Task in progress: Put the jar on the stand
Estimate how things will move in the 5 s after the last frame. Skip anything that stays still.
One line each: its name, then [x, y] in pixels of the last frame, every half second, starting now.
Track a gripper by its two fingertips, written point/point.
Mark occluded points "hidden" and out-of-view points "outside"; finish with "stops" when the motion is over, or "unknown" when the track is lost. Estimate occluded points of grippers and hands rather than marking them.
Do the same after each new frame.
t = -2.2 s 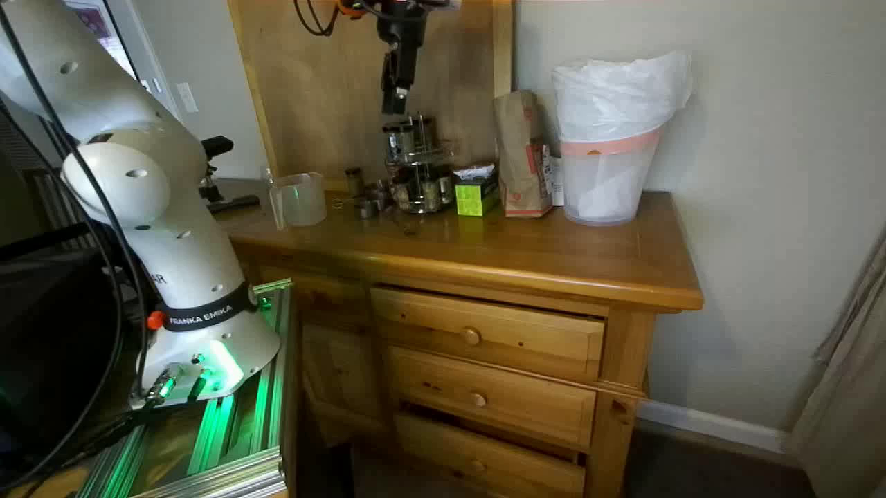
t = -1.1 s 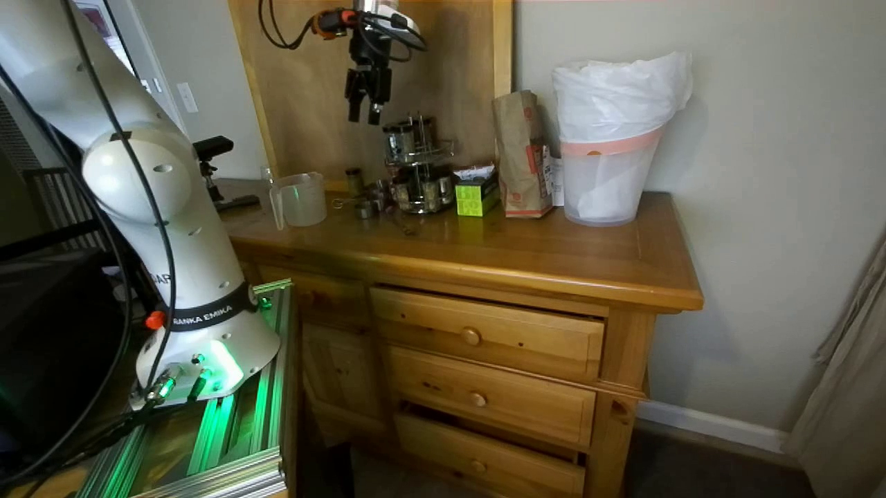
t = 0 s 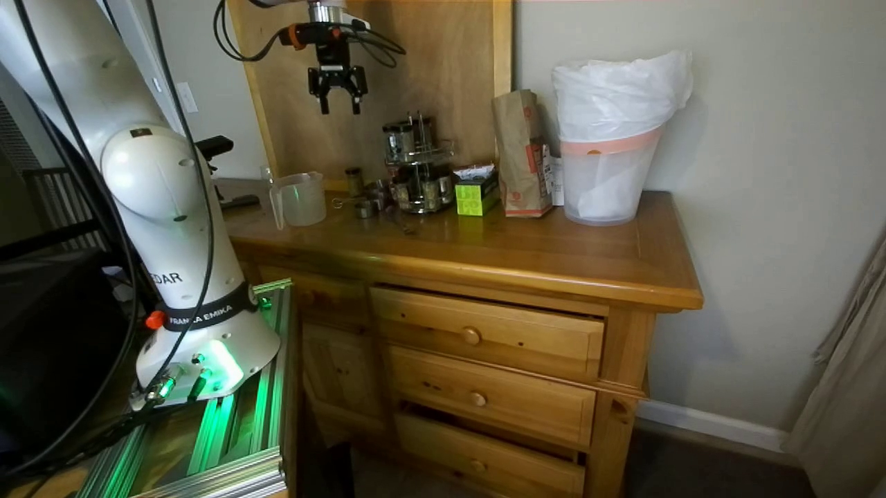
gripper: [357, 115]/[328, 115] [335, 130]/[306, 128] [340, 151]/[313, 153] [343, 152]/[319, 153] [341, 154]/[321, 156] [359, 163]/[338, 163] [359, 165]/[338, 165] [352, 167]/[330, 167] [360, 171]/[339, 171] [361, 174]/[344, 174] [359, 176]/[349, 176]

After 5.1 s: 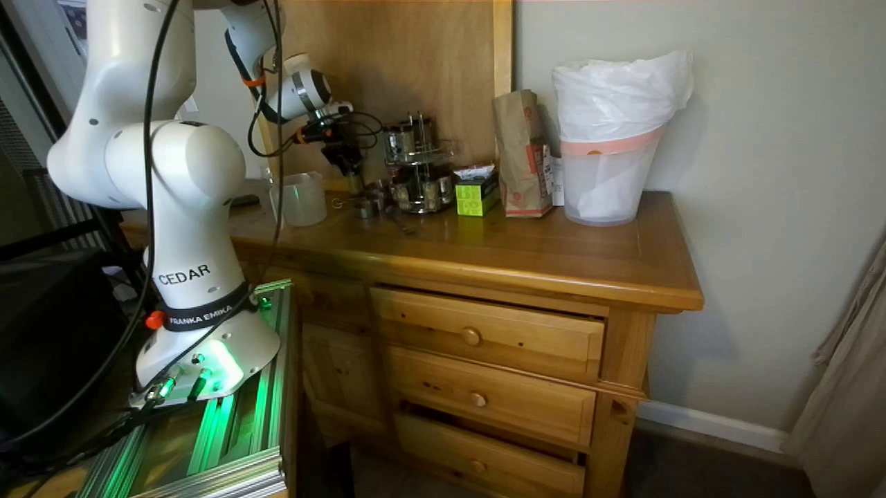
glass spice jar: [356, 181] [339, 161] [326, 125] [335, 105] [336, 86] [346, 77] [354, 67] [362, 55] [369, 43] [375, 50] [381, 61]
gripper: [357, 174]/[347, 175] [342, 154]/[332, 156] [327, 116]/[317, 121] [335, 100]/[326, 104] [337, 69]/[330, 72] [343, 69]/[336, 72] [355, 28]/[350, 31] [355, 21]/[351, 25] [363, 23]/[358, 27] [378, 40]/[373, 41] [381, 45]/[376, 47]

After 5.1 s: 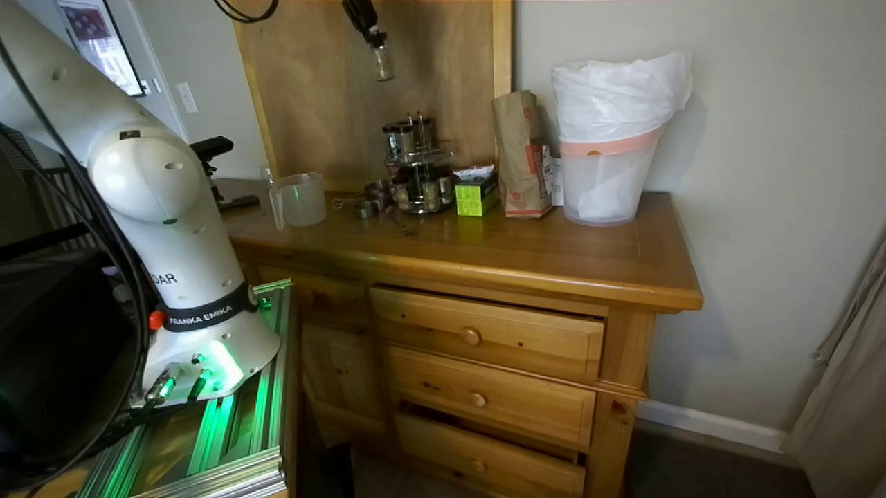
glass spice jar: [382, 62] [387, 65] [390, 70] [401, 87] [414, 105] [416, 114] [418, 123] [419, 132] [419, 136] stops
gripper: [381, 46]/[376, 47] [392, 50]/[380, 52] [395, 54]/[382, 56] [416, 87]/[401, 89] [423, 93]/[407, 95] [433, 114]/[416, 116] [433, 122]/[416, 122] [429, 125]/[411, 124] [428, 126]/[402, 124] [426, 117]/[393, 114] [396, 73]/[360, 74]

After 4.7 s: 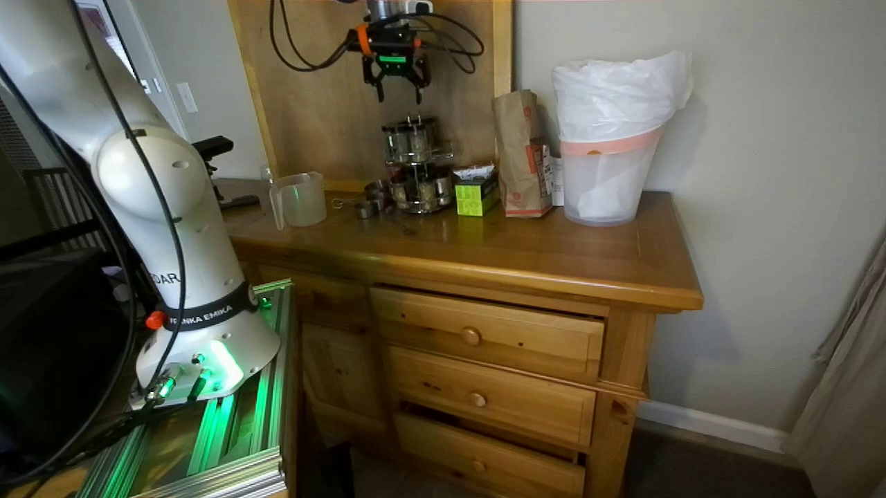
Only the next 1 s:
gripper: [418, 103]/[384, 101] [394, 71]/[357, 72] [394, 72]/[358, 73]

